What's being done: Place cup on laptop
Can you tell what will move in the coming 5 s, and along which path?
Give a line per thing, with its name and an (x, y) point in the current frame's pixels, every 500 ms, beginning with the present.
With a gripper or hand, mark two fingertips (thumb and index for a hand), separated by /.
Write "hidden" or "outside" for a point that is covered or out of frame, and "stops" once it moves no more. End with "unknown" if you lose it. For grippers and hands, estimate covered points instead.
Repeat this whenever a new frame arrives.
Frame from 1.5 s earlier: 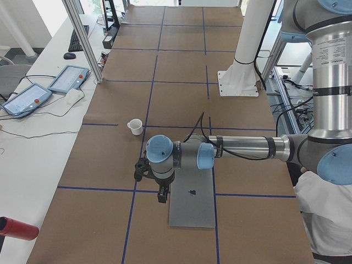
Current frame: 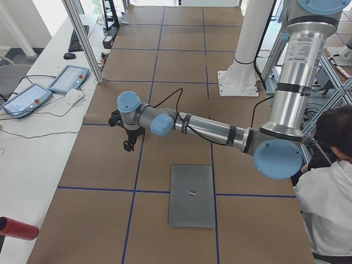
white cup: hidden hidden hidden (135, 127) (134, 127) (130, 127) (132, 134) (153, 152) (169, 167) (181, 179) (191, 191)
human hand: (303, 170)/(305, 166) (305, 169)/(307, 165) (307, 168)/(309, 164) (307, 168)/(309, 162) (304, 167)/(306, 161) (303, 167)/(305, 160) (306, 167)/(309, 160) (310, 166)/(313, 162) (312, 166)/(316, 162) outside outside
robot's left gripper: (133, 150)/(143, 136) (118, 129)/(128, 118) (120, 125)/(127, 114) (127, 131)/(133, 121) (130, 131)/(133, 126) (123, 130)/(124, 128) (120, 135)/(121, 133) (144, 159)/(145, 156) (172, 177)/(172, 174) (179, 192)/(179, 189) (181, 195)/(181, 192)

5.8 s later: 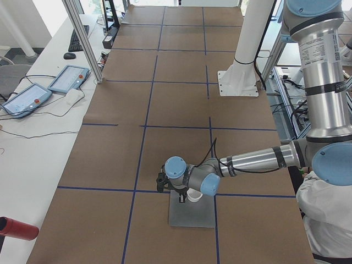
human hand: outside outside outside outside (303, 170)/(305, 165) (303, 171)/(303, 166) (302, 171)/(300, 167) (302, 172)/(302, 166) (303, 172)/(305, 166) (300, 169)/(302, 164) (298, 167)/(297, 163)
robot's left gripper: (184, 196)/(185, 193) (184, 199)/(185, 188) (178, 195)/(181, 178) (174, 200)/(177, 181) (176, 206)/(179, 186) (172, 202)/(176, 183) stops

